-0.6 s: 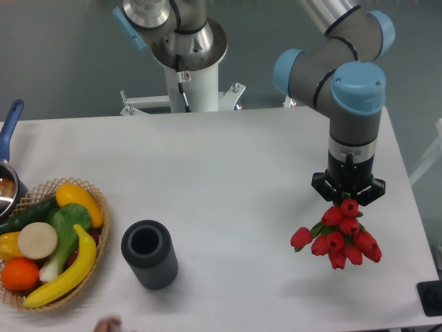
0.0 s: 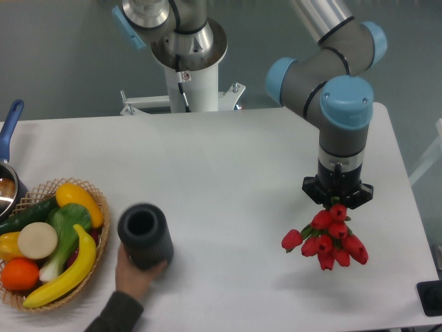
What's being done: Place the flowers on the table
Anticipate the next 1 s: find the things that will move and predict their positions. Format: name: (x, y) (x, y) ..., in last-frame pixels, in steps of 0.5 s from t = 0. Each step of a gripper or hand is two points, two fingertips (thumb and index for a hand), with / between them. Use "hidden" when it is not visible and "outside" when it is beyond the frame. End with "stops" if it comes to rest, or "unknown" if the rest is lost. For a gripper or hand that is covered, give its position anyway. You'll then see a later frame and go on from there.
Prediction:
red tulip bouquet: (329, 237) (315, 245) (311, 260)
dark ribbed cylindrical vase: (145, 236) (132, 201) (132, 201)
black robot gripper: (330, 207)/(344, 210) (316, 216)/(330, 219) (299, 216)/(336, 223)
human hand: (165, 263)/(123, 243) (155, 232)/(113, 216) outside

